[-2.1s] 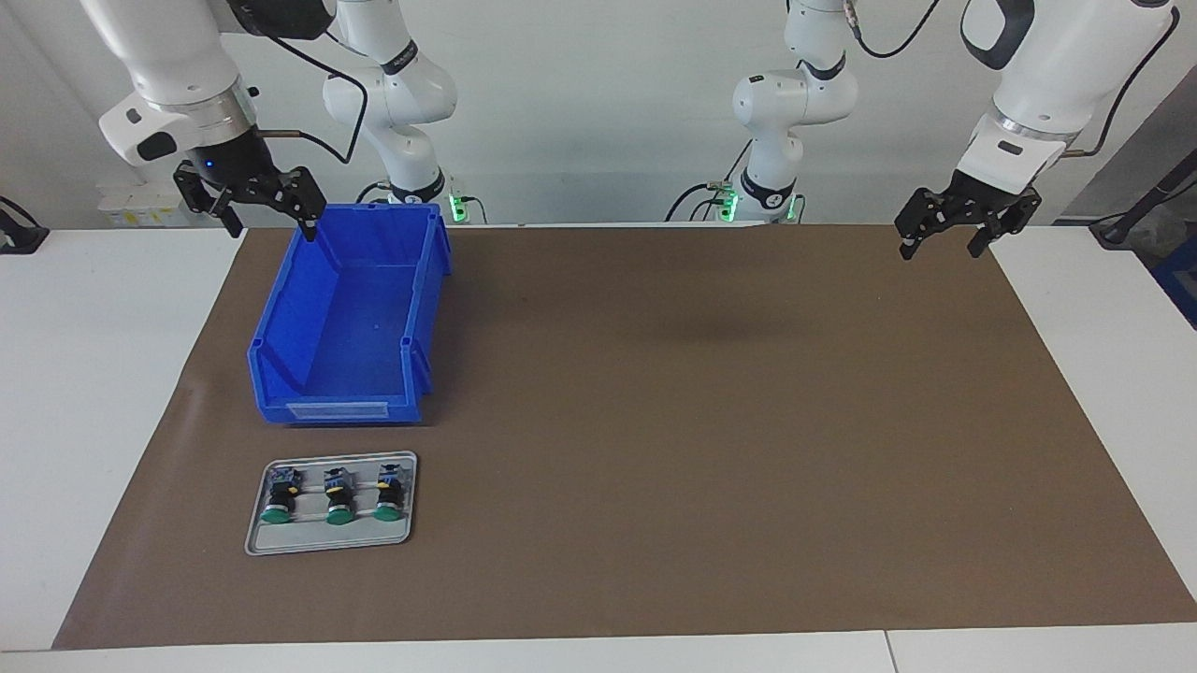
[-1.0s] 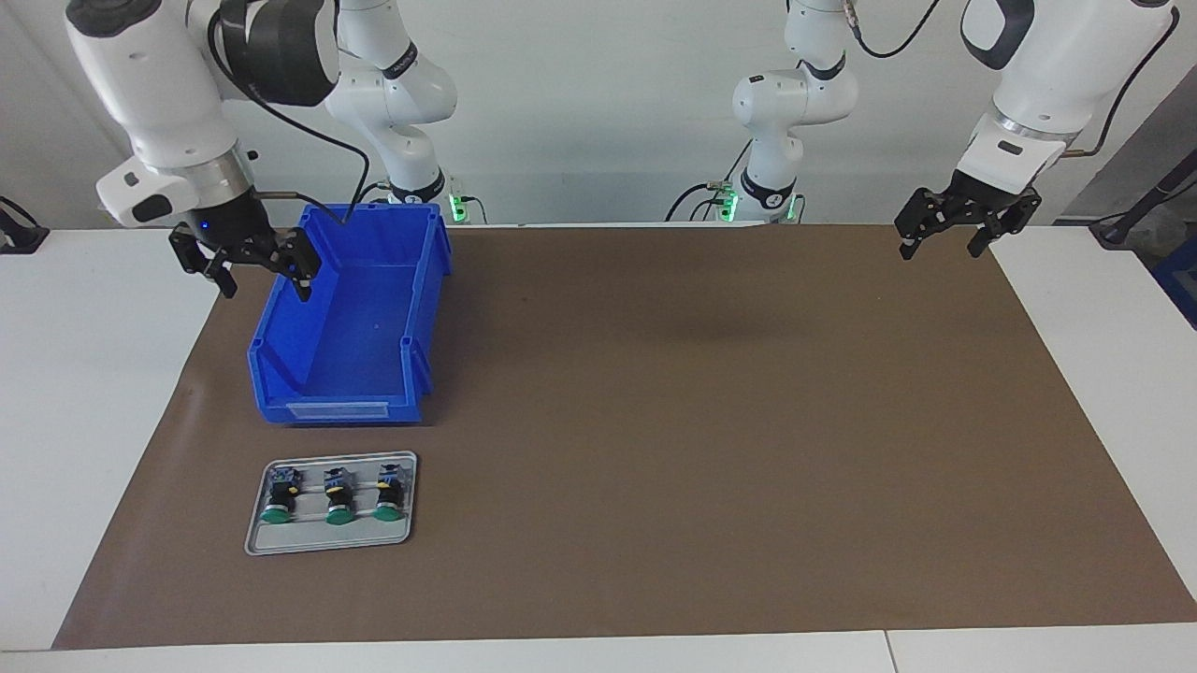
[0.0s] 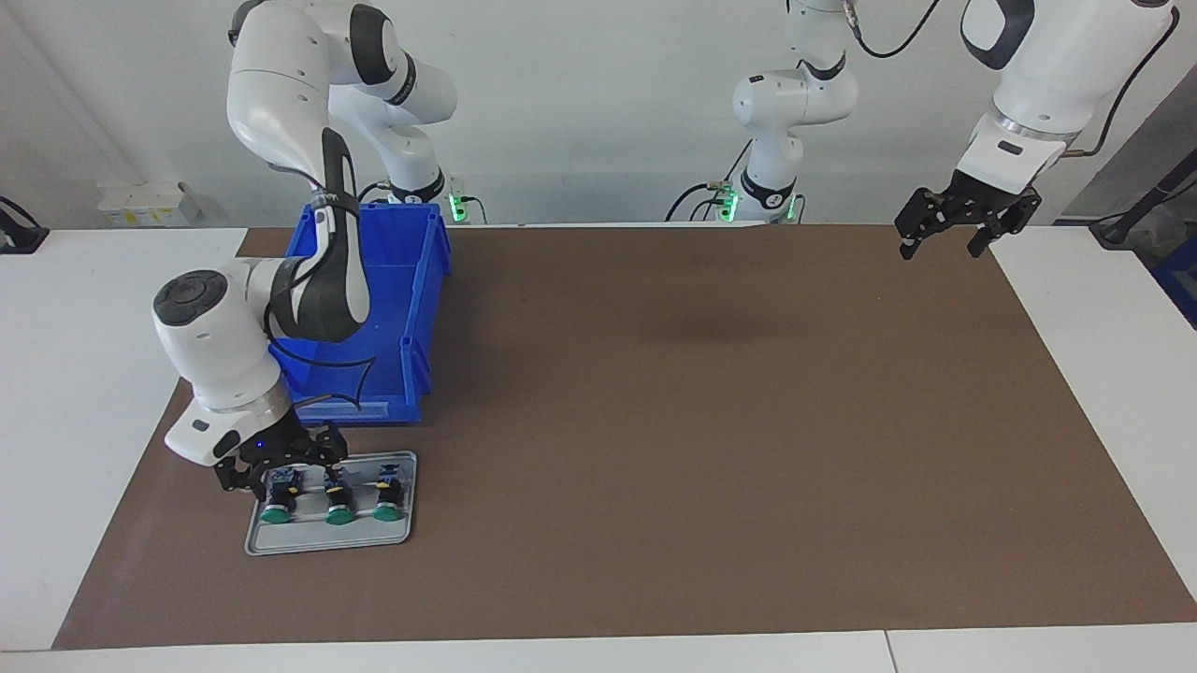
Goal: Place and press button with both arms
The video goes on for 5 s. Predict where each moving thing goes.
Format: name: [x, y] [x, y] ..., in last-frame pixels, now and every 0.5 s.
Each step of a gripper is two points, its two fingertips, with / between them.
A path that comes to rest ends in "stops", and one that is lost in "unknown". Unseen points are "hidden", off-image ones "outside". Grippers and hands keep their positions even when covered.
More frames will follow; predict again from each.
green push button: [339, 495] [338, 496] [334, 498] [324, 486] [355, 456] [457, 410] [591, 379] [628, 375] [664, 371] stops
robot's left gripper: [909, 254]/[973, 251] [909, 254]/[973, 251] [909, 254]/[973, 251] [909, 254]/[973, 251] [909, 254]/[973, 251] [909, 254]/[973, 251] [909, 254]/[973, 251] [909, 254]/[973, 251] [909, 254]/[973, 251] [906, 253]/[970, 251] [841, 247]/[908, 255]
robot's right gripper: [275, 498]/[339, 481] [297, 503]/[355, 485] [313, 502]/[348, 491] [319, 498]/[340, 493] [334, 440]/[354, 446] [463, 397]/[473, 413] [597, 372]/[600, 387] [662, 373]/[663, 387] [672, 365]/[675, 378] [670, 358]/[675, 375] [659, 335]/[677, 369]

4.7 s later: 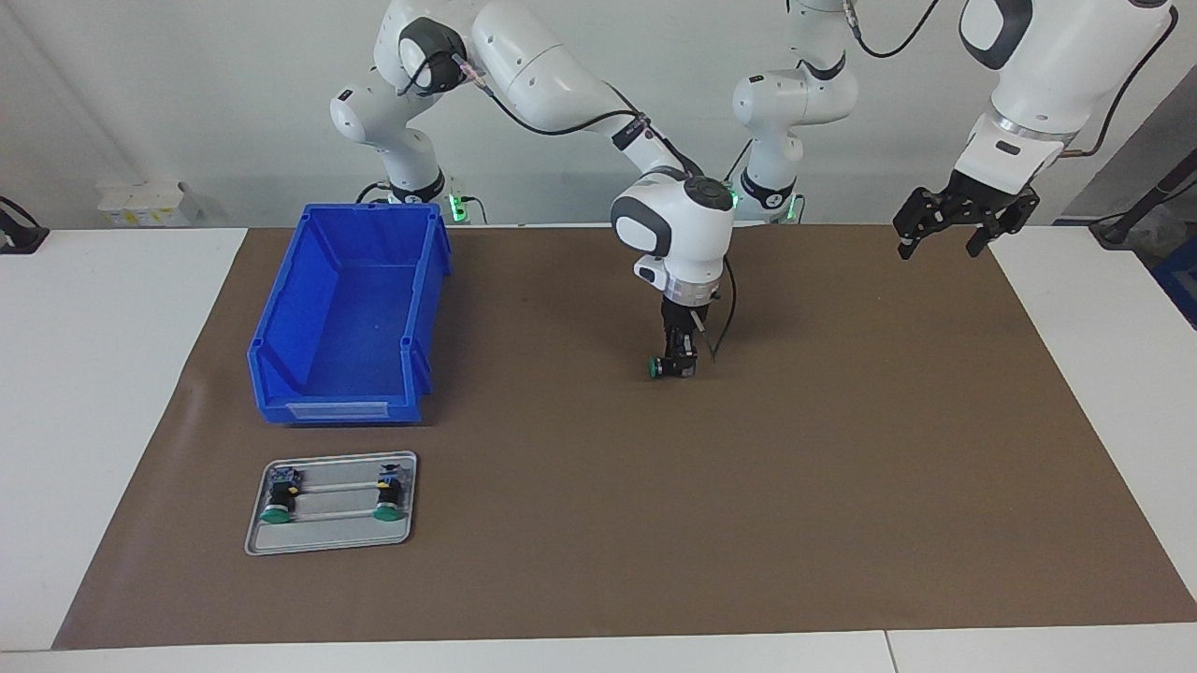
robot's left gripper: [895, 253]/[960, 252] [824, 243]/[891, 258] [740, 244]/[789, 280] [678, 292]/[704, 333] [656, 327]/[672, 368] [646, 348]/[659, 388] [651, 345]/[663, 386] [653, 348]/[663, 384] [654, 361]/[658, 379] [656, 365]/[660, 380] [663, 377]/[668, 392]
robot's right gripper: [668, 350]/[677, 375] [636, 330]/[656, 364] [507, 319]/[536, 354] [345, 301]/[387, 332] [243, 284]/[298, 305] [206, 245]/[265, 263] [197, 219]/[266, 228] [220, 226]/[289, 233] stops

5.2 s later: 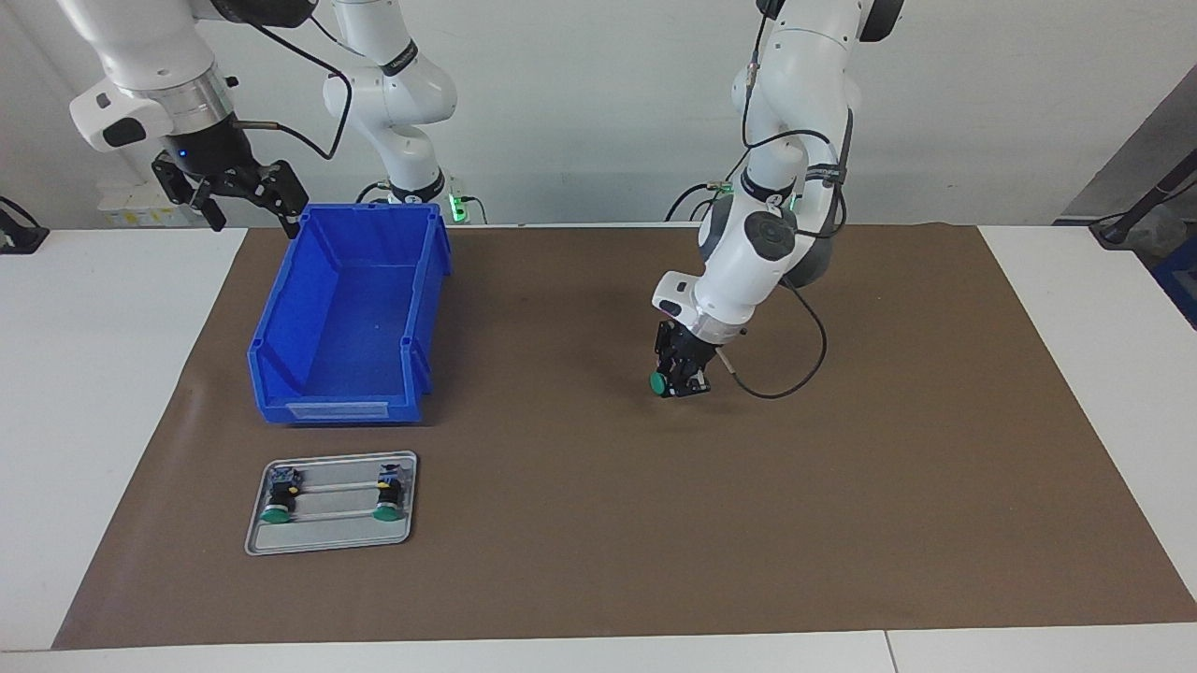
green push button: [677, 381] [691, 375] [713, 362] [727, 350] [720, 343] [714, 333] [711, 314] [703, 321] [683, 331] [679, 349] [679, 351]
robot's left gripper: [659, 379]/[666, 395] [678, 369]/[686, 387] [707, 361]/[714, 380] [708, 346]/[714, 364] [700, 337]/[705, 355] [703, 322]/[707, 338] [696, 308]/[699, 324] [684, 318]/[688, 333] [671, 327]/[676, 342] [667, 343]/[672, 358] [666, 346]/[671, 361]

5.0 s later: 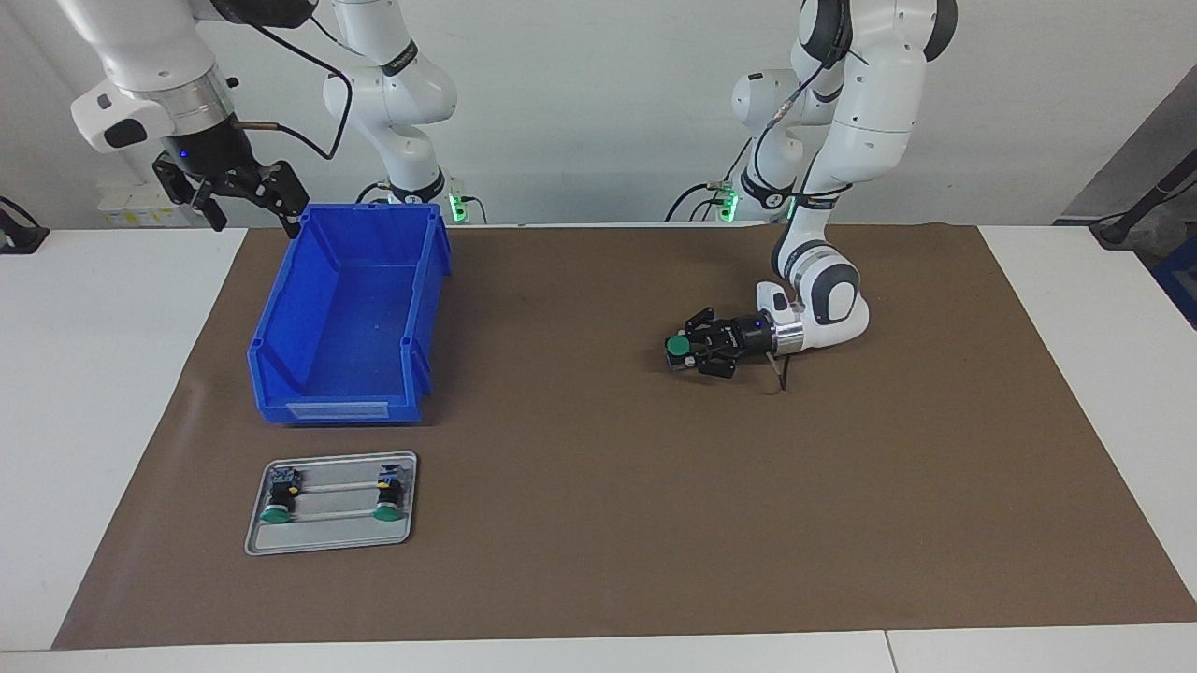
robot's left gripper: [667, 346]/[672, 361] [667, 343]/[674, 365] [668, 336]/[680, 371] [668, 330]/[682, 371] [668, 317]/[679, 362] [679, 312]/[688, 366] [698, 302]/[703, 366] [707, 270]/[727, 338] [737, 249]/[792, 289] [833, 240]/[901, 247] [875, 238]/[941, 237]

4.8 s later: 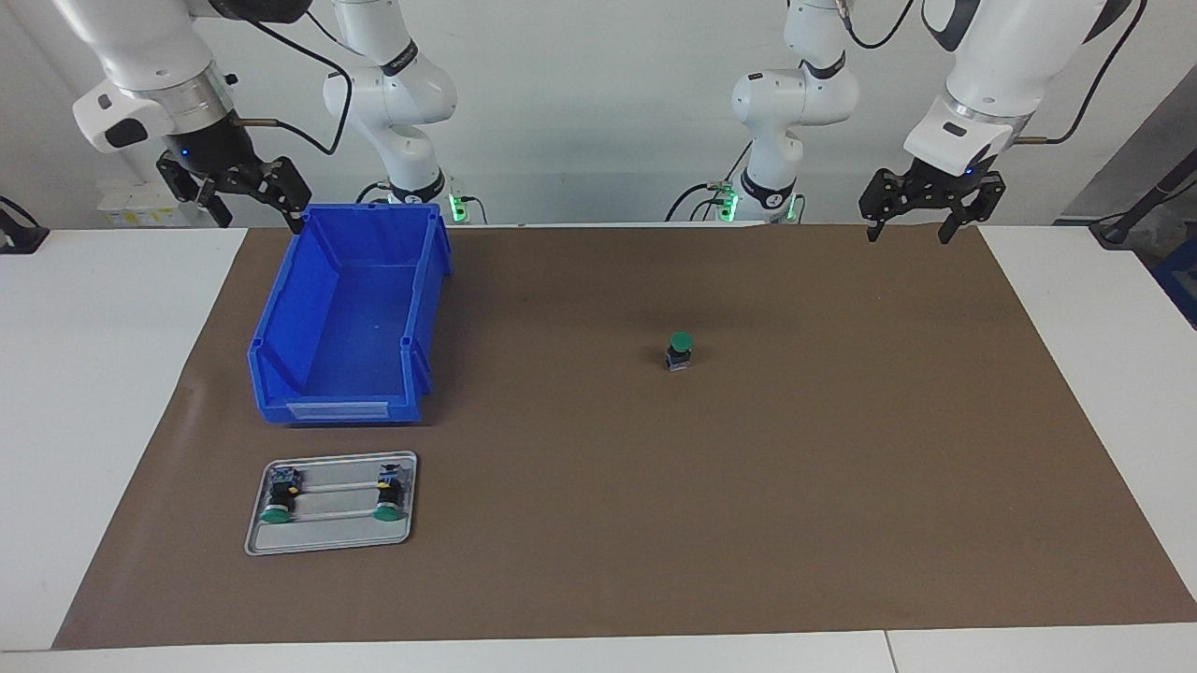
robot's left gripper: [875, 236]/[941, 237] [870, 242]/[929, 240] [847, 254]/[903, 254] [742, 293]/[747, 293] [695, 361]/[696, 361] [692, 356]/[692, 356] [686, 341]/[686, 341] [679, 341]/[680, 341] [681, 342]/[681, 342] [689, 336]/[689, 336] [811, 310]/[814, 310]

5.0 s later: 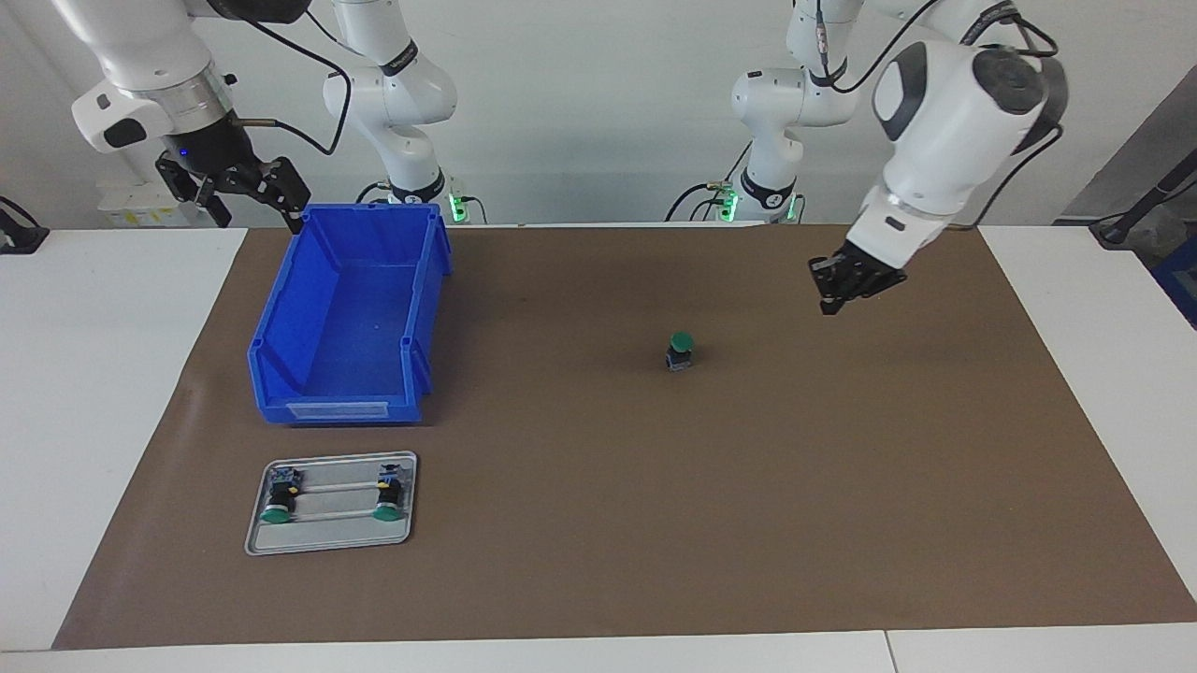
green push button: [679, 351] [679, 351] [679, 351] [679, 351] [679, 351] [679, 352] [680, 353] [680, 353] [679, 353] [578, 340] [414, 341]
robot's left gripper: [829, 308]/[832, 309] [894, 290]/[935, 288] [880, 283]/[945, 281] [863, 282]/[927, 281] [864, 281]/[928, 280] [894, 282]/[957, 278] stops
robot's right gripper: [228, 222]/[296, 229] [318, 253]/[385, 259] [461, 276]/[524, 281] [603, 317]/[660, 317] [651, 349]/[703, 344] [659, 372]/[707, 361] [658, 367]/[704, 356] [669, 368]/[690, 363] [663, 370]/[685, 365] [571, 352]/[598, 351] [396, 356]/[425, 355]

